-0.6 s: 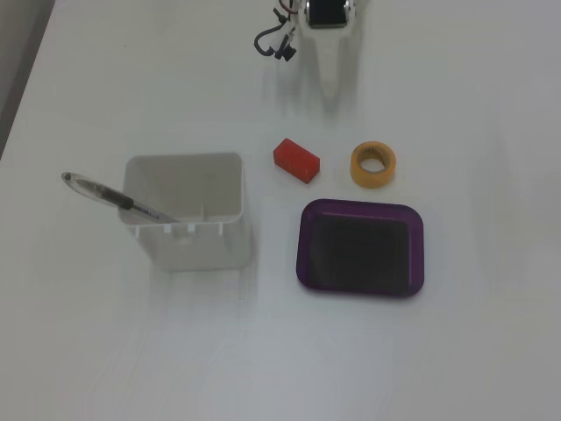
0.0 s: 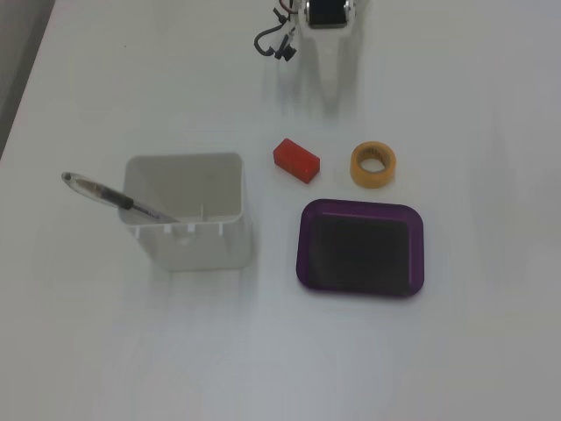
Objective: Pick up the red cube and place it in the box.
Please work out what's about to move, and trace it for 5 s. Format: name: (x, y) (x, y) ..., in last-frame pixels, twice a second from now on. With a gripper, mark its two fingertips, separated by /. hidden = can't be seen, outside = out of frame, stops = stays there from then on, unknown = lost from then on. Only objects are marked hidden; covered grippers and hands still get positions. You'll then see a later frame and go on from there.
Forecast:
red block: (296, 160) (296, 160) (296, 160) (297, 160) (298, 159) (299, 159) (324, 138) (349, 117) (393, 133) (370, 204) (353, 217)
gripper: (327, 100)/(327, 100) (327, 99)/(327, 99) (327, 81)/(327, 81) (332, 114)/(324, 126) (328, 158)/(314, 177) (300, 151)/(279, 173) (299, 154)/(284, 171) (308, 141)/(305, 146) (402, 136)/(405, 138) (355, 212)/(356, 216) (347, 221)/(348, 227)

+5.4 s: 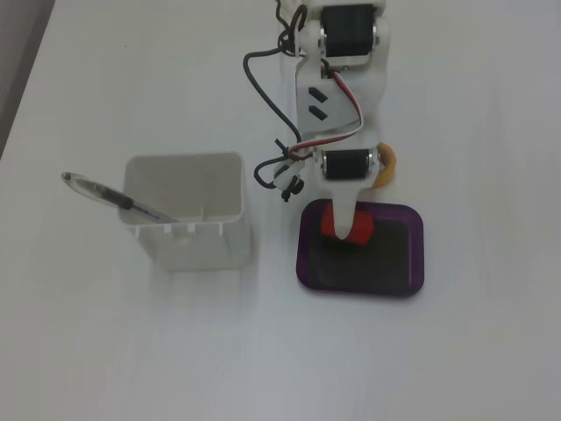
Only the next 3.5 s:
red block: (347, 225) (346, 241) stops
gripper: (340, 224)/(342, 231) (351, 169)/(353, 185) (341, 36)/(342, 44) (332, 74)/(333, 80) (330, 93)/(330, 99) stops

